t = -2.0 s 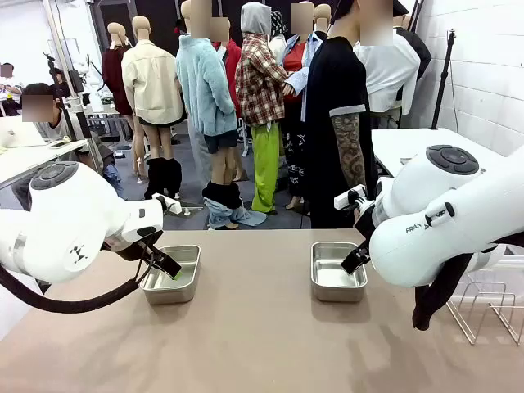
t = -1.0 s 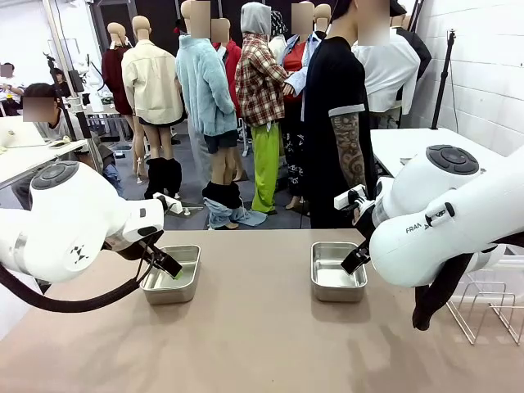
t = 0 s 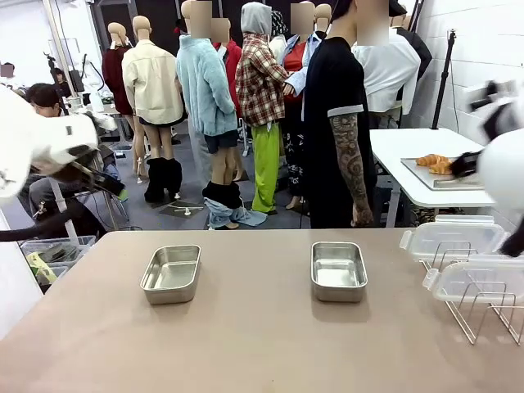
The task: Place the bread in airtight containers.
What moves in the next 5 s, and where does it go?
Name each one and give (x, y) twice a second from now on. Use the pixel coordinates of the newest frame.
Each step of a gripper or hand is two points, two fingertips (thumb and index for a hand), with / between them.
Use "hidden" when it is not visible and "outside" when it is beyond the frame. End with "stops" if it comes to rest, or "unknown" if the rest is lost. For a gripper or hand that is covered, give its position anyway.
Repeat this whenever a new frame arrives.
metal baking tray: (454, 174) (454, 174) (451, 173) (421, 167) (363, 164) (315, 170) (277, 182) (254, 190) (254, 192) (257, 190) (261, 190)
golden croissant: (445, 167) (445, 167) hidden (413, 157) (363, 157) (317, 164) (281, 176) (259, 185) (259, 187) (262, 185) (267, 184)
golden croissant: (432, 161) (432, 161) hidden (409, 151) (379, 152) (344, 161) (312, 174) (293, 183) (293, 186) (296, 184) (301, 184)
metal tongs: (468, 179) (468, 179) (466, 179) (431, 172) (341, 165) (277, 169) (235, 180) (210, 188) (209, 189) (212, 187) (218, 186)
hand on the left: (371, 222)/(364, 228) (428, 171)/(423, 180) (457, 179)/(451, 188) (424, 173)/(419, 183) (331, 158)/(324, 173) (268, 158)/(260, 175) (229, 168)/(219, 184) (205, 175)/(194, 191) (203, 177)/(192, 193) (206, 175)/(196, 191) (213, 174)/(201, 188)
hand on the right: outside (383, 142)/(388, 148) (418, 140)/(415, 150) (422, 134)/(417, 147) (396, 132)/(395, 150) (367, 144)/(369, 161) (337, 163)/(340, 176) (319, 177)/(322, 187) (319, 179)/(323, 189) (322, 177)/(325, 188) (327, 176)/(332, 188)
robot's left gripper: (124, 197)/(94, 184) (81, 196)/(49, 185) (82, 196)/(51, 184) (82, 196)/(51, 184) (82, 196)/(51, 184) (82, 196)/(51, 184) (82, 196)/(51, 184) (82, 196)/(51, 184) (82, 196)/(51, 184) (82, 196)/(51, 184) (90, 194)/(59, 182)
robot's right gripper: (500, 167)/(454, 179) outside outside outside outside outside outside outside outside outside outside

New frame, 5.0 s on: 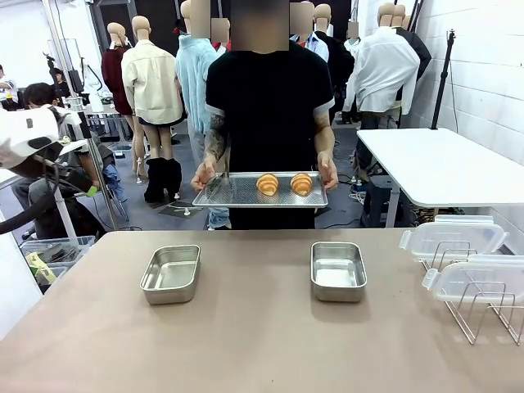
robot's left gripper: (90, 194)/(59, 182) (123, 195)/(91, 186) (126, 207)/(93, 200) (143, 229)/(112, 222) (160, 251)/(130, 247) (161, 259)/(131, 257) (164, 270)/(134, 269) (164, 274)/(139, 273) (161, 274)/(149, 273) (158, 274)/(156, 274) (158, 274)/(157, 274)
robot's right gripper: outside (476, 148)/(429, 152) (441, 174)/(398, 175) (420, 198)/(380, 201) (382, 231)/(348, 234) (375, 257)/(342, 259) (372, 270)/(339, 272) (368, 272)/(341, 273) (358, 274)/(349, 274) (355, 274)/(354, 274) (354, 273)/(353, 273)

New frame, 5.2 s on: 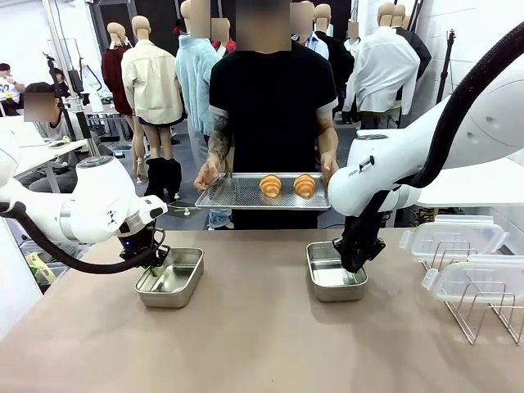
stainless steel container: (170, 278) (170, 278) (170, 278) (170, 278) (172, 273) (173, 253) (172, 234) stops
stainless steel container: (337, 272) (337, 272) (337, 272) (337, 272) (335, 267) (334, 246) (336, 224) stops
golden croissant: (270, 186) (269, 187) (269, 188) (268, 188) (268, 188) (269, 189) (269, 188) (269, 185) (268, 183) (263, 188) (261, 192)
metal tongs: (222, 187) (221, 187) (220, 188) (219, 188) (219, 188) (219, 189) (220, 188) (221, 184) (221, 181) (237, 172) (251, 169)
hand on the left: (216, 176)/(205, 190) (215, 177)/(204, 191) (215, 177)/(203, 192) (214, 178)/(202, 192) (214, 178)/(202, 192) (214, 178)/(203, 193) (217, 177)/(203, 191) (223, 174)/(204, 187) (228, 172)/(210, 180) (242, 165)/(228, 171) (253, 161)/(240, 168)
hand on the right: (330, 178)/(333, 188) (329, 178)/(333, 189) (328, 179)/(332, 189) (327, 179)/(332, 190) (328, 179)/(332, 190) (328, 180)/(332, 191) (327, 181)/(332, 192) (325, 185)/(331, 192) (323, 187)/(331, 192) (319, 190)/(327, 194) (316, 191)/(324, 194)
robot's left gripper: (158, 275)/(157, 275) (158, 275)/(157, 275) (158, 275)/(157, 275) (158, 275)/(157, 275) (158, 275)/(157, 275) (161, 247)/(160, 247) (161, 231)/(159, 231) stops
robot's right gripper: (354, 273)/(353, 273) (354, 273)/(353, 273) (354, 273)/(353, 273) (354, 273)/(353, 273) (354, 273)/(353, 273) (349, 249)/(348, 249) (357, 232)/(356, 232) stops

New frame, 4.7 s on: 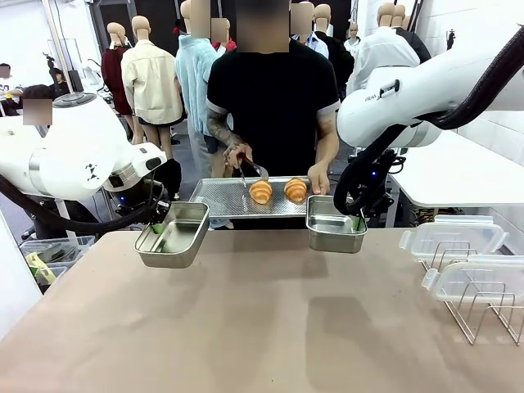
metal baking tray: (256, 197) (256, 197) (255, 196) (259, 195) (265, 194) (270, 194) (272, 194) (271, 193) (265, 190) (260, 191) (256, 190)
golden croissant: (260, 192) (261, 192) (262, 188) (253, 180) (286, 187) (323, 203) (325, 219) stops
golden croissant: (296, 190) (295, 189) (292, 188) (298, 188) (303, 186) (307, 184) (308, 183) (307, 182) (301, 181) (295, 181) (292, 181)
metal tongs: (248, 167) (252, 170) (254, 170) (244, 164) (269, 168) (296, 176) (295, 180) (256, 163) (222, 166) (224, 172) (220, 174)
hand on the left: (251, 160)/(237, 167) (255, 161)/(242, 168) (254, 160)/(242, 167) (244, 153)/(232, 161) (265, 155)/(253, 165) (290, 162)/(276, 173) (291, 165)/(273, 176) (254, 153)/(239, 165) (224, 160)/(210, 172) (225, 167)/(211, 175) (224, 168)/(208, 176)
hand on the right: (316, 192)/(324, 195) (315, 190)/(323, 194) (314, 188)/(322, 193) (318, 189)/(326, 193) (323, 186)/(331, 190) (327, 183)/(335, 186) (327, 183)/(336, 186) (327, 180)/(335, 183) (322, 180)/(329, 183) (315, 181)/(323, 184) (313, 182)/(320, 186)

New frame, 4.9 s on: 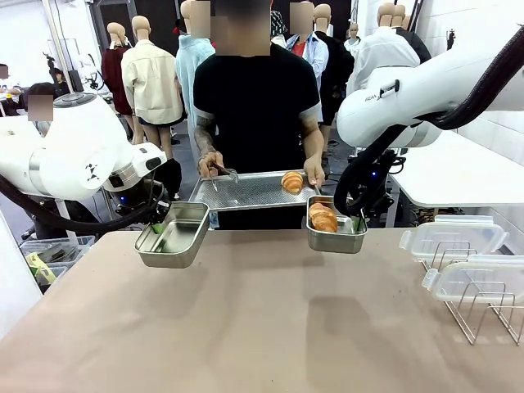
stainless steel container: (337, 224) (336, 231) (336, 238) (334, 260) (335, 270) stops
golden croissant: (323, 219) (322, 226) (322, 233) (320, 255) (322, 267) (324, 270) stops
metal tongs: (219, 174) (225, 174) (232, 174) (239, 172) stops
hand on the left: (223, 168)/(207, 176) (228, 167)/(213, 176) (233, 166)/(220, 175) (239, 164)/(226, 173) stops
robot's right gripper: (357, 231)/(355, 231) (357, 231)/(355, 231) (356, 240)/(355, 240) (354, 266)/(352, 266) (356, 274)/(355, 274) (356, 273)/(354, 273) (369, 260)/(350, 261) (391, 228)/(354, 231) (439, 204)/(398, 211) outside/(486, 208) outside/(491, 208)

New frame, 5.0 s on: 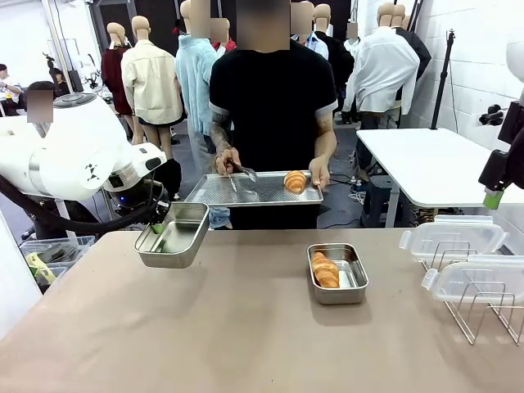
golden croissant: (295, 182) (293, 183) (294, 184) (283, 182) (233, 177) (211, 201) (189, 224) (179, 234) (173, 237) stops
metal tongs: (237, 173) (260, 165) (269, 166) (268, 166) (227, 160) (210, 167) (193, 175) (208, 159) (217, 179) (217, 184) (214, 184)
hand on the left: (239, 165)/(225, 174) (256, 156)/(245, 165) (263, 156)/(252, 164) (260, 153)/(249, 160) (227, 146)/(215, 152) (214, 154)/(198, 158) (201, 162)/(180, 165) (210, 150)/(193, 155) (223, 170)/(205, 176) (217, 173)/(201, 181) (207, 171)/(192, 182)

